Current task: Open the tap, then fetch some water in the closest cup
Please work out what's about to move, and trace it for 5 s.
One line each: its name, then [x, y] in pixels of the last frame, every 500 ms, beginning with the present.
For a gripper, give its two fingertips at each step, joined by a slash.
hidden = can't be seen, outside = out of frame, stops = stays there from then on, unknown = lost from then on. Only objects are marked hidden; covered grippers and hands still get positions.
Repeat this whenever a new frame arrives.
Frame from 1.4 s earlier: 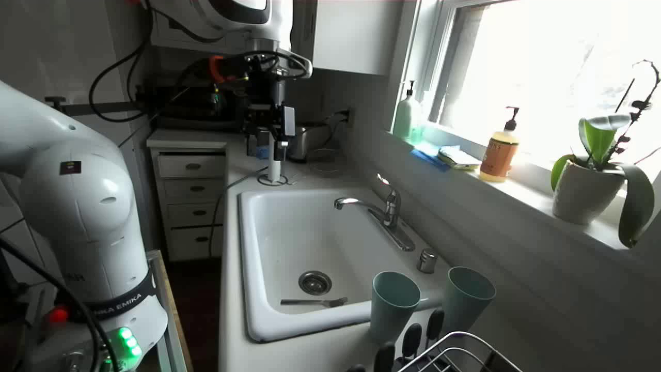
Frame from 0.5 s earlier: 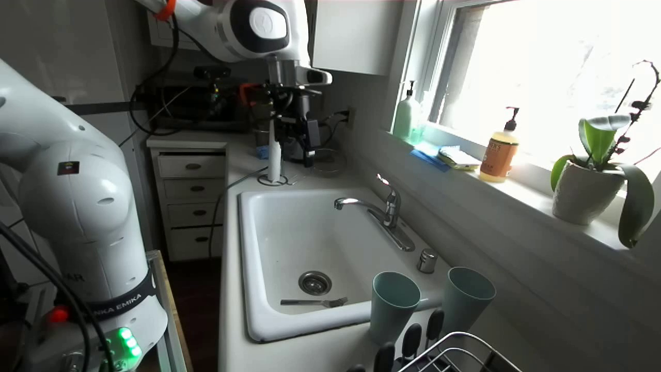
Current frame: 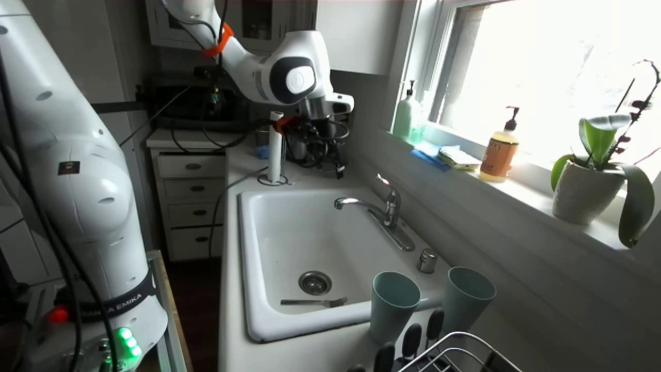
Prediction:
gripper: [339, 177]/[320, 168] [358, 174]/[339, 165] [366, 173]/[347, 164] [381, 176]/[363, 167] [384, 183]/[370, 175] [385, 185]/[379, 181] [388, 185]/[383, 182] [390, 184]/[386, 182] [390, 184]/[387, 182] [384, 180]/[372, 175] [398, 179]/[375, 174]

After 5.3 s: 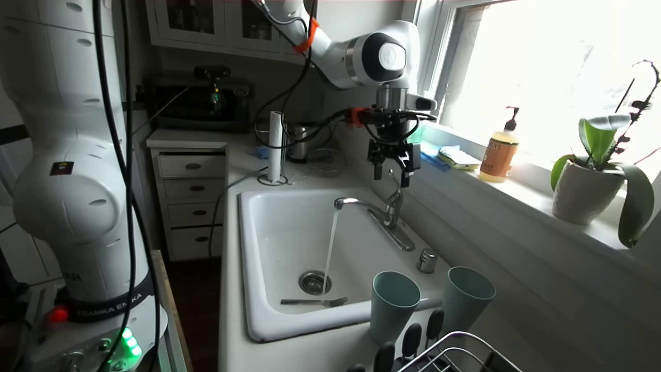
teal plastic cup: [393, 307] [393, 307] [393, 307] [393, 307] [393, 307] [393, 307] [394, 307] [398, 307] [403, 304] [394, 284] [380, 264]
gripper: [404, 186]/[379, 180] [404, 210]/[376, 194] [418, 230]/[390, 208] [422, 236]/[396, 213] [415, 265]/[398, 242] [398, 290]/[387, 264] [406, 293]/[397, 268] [403, 295]/[399, 280] [397, 287]/[397, 285] [393, 271]/[393, 270] [378, 247]/[379, 246]

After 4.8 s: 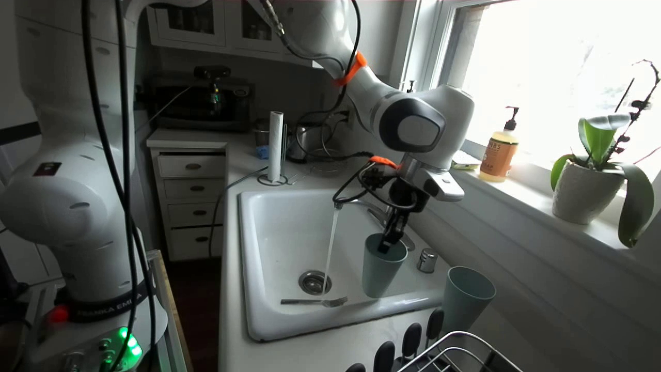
teal plastic cup: [383, 265] [375, 263] [368, 261] [361, 257] [354, 252] [347, 248] [345, 246] [343, 245] [341, 245] [343, 245] [347, 246]
gripper: [382, 253]/[382, 251] [374, 248]/[374, 247] [372, 248]/[373, 247] [362, 249]/[363, 249] [353, 244]/[354, 243] [356, 240]/[357, 240] [355, 239]/[356, 239] [349, 236]/[350, 236] [346, 237]/[347, 237] [348, 238]/[349, 237] [352, 238]/[353, 238]

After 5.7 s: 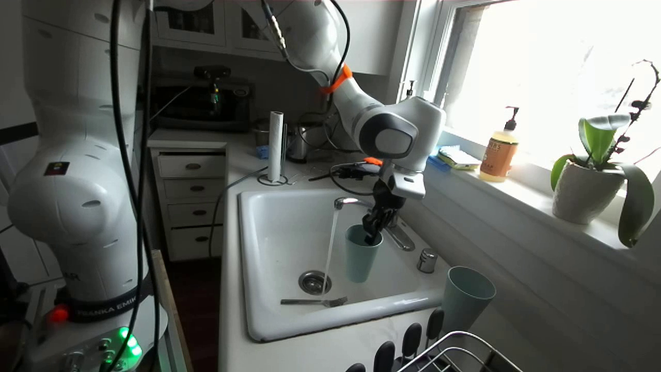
teal plastic cup: [362, 252] [378, 251] [383, 271] [388, 292] [389, 303] [387, 306] stops
gripper: [368, 243]/[369, 243] [378, 238]/[378, 237] [386, 254]/[385, 253] [380, 277]/[379, 275] [381, 288]/[380, 287] [375, 293]/[374, 291] [380, 298]/[373, 286] [390, 287]/[374, 262] [390, 253]/[371, 231] [381, 212]/[367, 195] [364, 185]/[353, 173]

